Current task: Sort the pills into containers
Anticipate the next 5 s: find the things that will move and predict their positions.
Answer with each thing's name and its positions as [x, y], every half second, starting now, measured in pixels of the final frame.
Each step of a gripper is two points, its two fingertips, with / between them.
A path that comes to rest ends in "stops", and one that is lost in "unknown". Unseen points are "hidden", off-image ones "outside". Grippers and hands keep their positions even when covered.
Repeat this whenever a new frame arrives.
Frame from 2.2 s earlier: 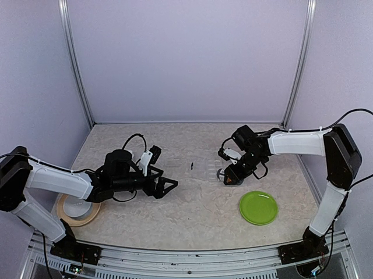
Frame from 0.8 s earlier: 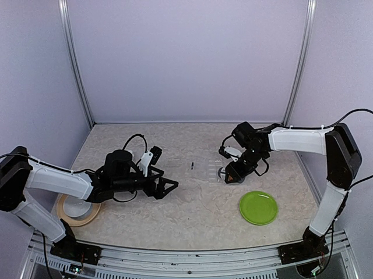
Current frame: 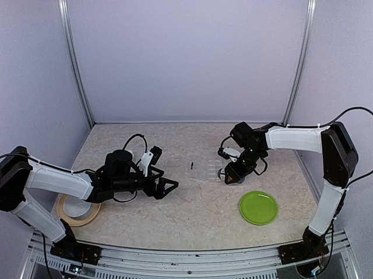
white pill bottle with orange label: [231, 176] [231, 175] [230, 176] [231, 176] [230, 175] [231, 174] [231, 171] [232, 168] [238, 160] [250, 148] [266, 140]
robot's left gripper: [164, 173]/[177, 184] [164, 173]/[177, 184] [164, 173]/[177, 184] [164, 173]/[177, 184] [164, 174]/[178, 185] [164, 173]/[178, 185] [164, 173]/[178, 185] [164, 174]/[178, 185] [164, 174]/[178, 185] [164, 173]/[178, 184] [149, 171]/[167, 177]
robot's right gripper: [227, 182]/[236, 177] [227, 182]/[236, 177] [226, 182]/[235, 177] [227, 183]/[236, 178] [226, 181]/[235, 176] [227, 179]/[235, 174] [227, 179]/[236, 173] [226, 176]/[234, 170] [229, 169]/[237, 163] [241, 153]/[249, 145] [255, 146]/[264, 137]

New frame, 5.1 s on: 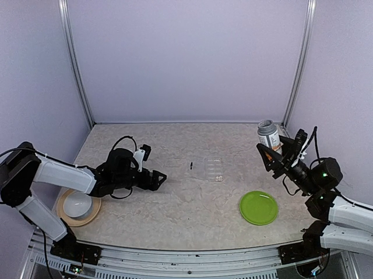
white pill bottle with orange label: [270, 139] [279, 137] [276, 139] [272, 140] [272, 140] [272, 140] [270, 142] [257, 151] [245, 159] [235, 162] [230, 163]
grey bottle cap: hidden hidden hidden hidden hidden hidden hidden hidden [183, 153] [195, 152] [201, 153]
robot's left gripper: [147, 171]/[165, 177] [139, 169]/[159, 172] [141, 172]/[159, 175] [141, 174]/[158, 178] [142, 175]/[157, 179] [143, 176]/[156, 180] [145, 176]/[156, 179] [159, 161]/[169, 164] [179, 149]/[186, 153] [191, 149]/[197, 154] [200, 151]/[206, 156]
robot's right gripper: [259, 144]/[268, 134] [267, 142]/[276, 131] [263, 145]/[271, 134] [261, 146]/[269, 135] [261, 147]/[269, 135] [261, 147]/[269, 135] [259, 147]/[267, 136] [247, 158]/[253, 146] [234, 172]/[237, 157] [225, 174]/[229, 158] [217, 175]/[221, 159]

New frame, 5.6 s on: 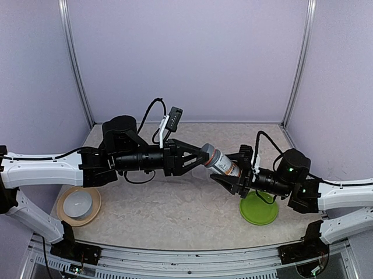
white pill bottle with orange label: [223, 164] [222, 165] [220, 166] [219, 169] [220, 174] [220, 180] [222, 178] [220, 173] [215, 167] [209, 165] [206, 166]
grey bottle cap: [207, 154] [207, 155] [206, 155] [205, 158] [204, 163] [204, 170] [208, 167] [207, 161] [202, 154] [195, 153] [192, 154]
robot's left gripper: [202, 152]/[208, 156] [201, 153]/[208, 156] [199, 155]/[207, 156] [202, 153]/[208, 155] [201, 157]/[205, 165] [202, 163]/[202, 176] [197, 158]/[197, 185] [189, 144]/[196, 156] [194, 149]/[204, 155] [194, 146]/[208, 153] [195, 148]/[213, 158]
robot's right gripper: [211, 175]/[217, 159] [210, 174]/[217, 158] [208, 174]/[218, 159] [209, 173]/[219, 157] [207, 182]/[216, 166] [207, 194]/[212, 178] [212, 195]/[214, 178] [208, 186]/[214, 170] [201, 176]/[209, 161] [195, 173]/[204, 159] [187, 181]/[195, 166]

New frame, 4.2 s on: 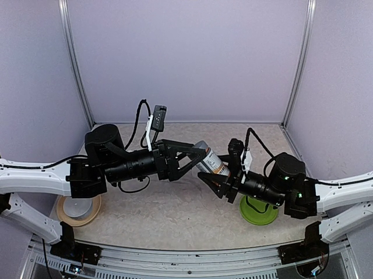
white pill bottle with orange label: [213, 164] [206, 166] [207, 165] [209, 163] [208, 162] [206, 163] [205, 164] [210, 165] [214, 166] [217, 166] [216, 169]
grey bottle cap: [199, 151] [191, 155] [192, 153] [195, 150] [194, 150] [192, 151] [191, 152] [195, 153] [199, 155] [203, 155] [202, 158]
robot's left gripper: [194, 147]/[205, 153] [194, 147]/[211, 156] [195, 148]/[213, 159] [186, 139]/[203, 146] [188, 138]/[205, 142] [191, 143]/[209, 148] [189, 143]/[208, 149] [188, 143]/[207, 149] [183, 140]/[200, 143] [194, 154]/[208, 156] [196, 155]/[208, 156]
robot's right gripper: [199, 174]/[208, 160] [192, 176]/[200, 162] [186, 183]/[193, 168] [197, 171]/[205, 158] [196, 175]/[205, 161] [192, 173]/[202, 160] [187, 174]/[197, 161] [180, 179]/[188, 166] [199, 180]/[207, 166] [204, 176]/[214, 161] [203, 178]/[213, 163]

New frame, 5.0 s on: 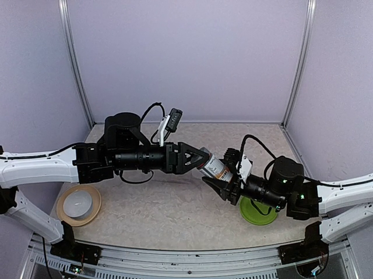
white pill bottle with orange label: [216, 169] [215, 170] [214, 175] [212, 184] [217, 178] [218, 169] [215, 159] [207, 159] [197, 165] [203, 167] [212, 169]
grey bottle cap: [202, 158] [201, 159] [199, 163] [196, 173] [202, 167] [205, 157] [202, 148] [194, 148] [184, 153] [189, 156] [197, 159]
robot's left gripper: [196, 155]/[208, 157] [197, 155]/[205, 156] [198, 156]/[203, 161] [199, 162]/[200, 174] [199, 165]/[195, 193] [191, 146]/[200, 149] [194, 147]/[210, 147] [191, 148]/[210, 149] [187, 153]/[208, 154] [186, 148]/[205, 150] [192, 145]/[202, 144]
robot's right gripper: [203, 178]/[213, 163] [203, 179]/[212, 164] [202, 183]/[208, 169] [204, 195]/[202, 185] [208, 197]/[204, 188] [210, 179]/[215, 169] [206, 170]/[212, 159] [197, 169]/[204, 158] [184, 178]/[192, 167] [184, 185]/[191, 172] [202, 182]/[209, 168]

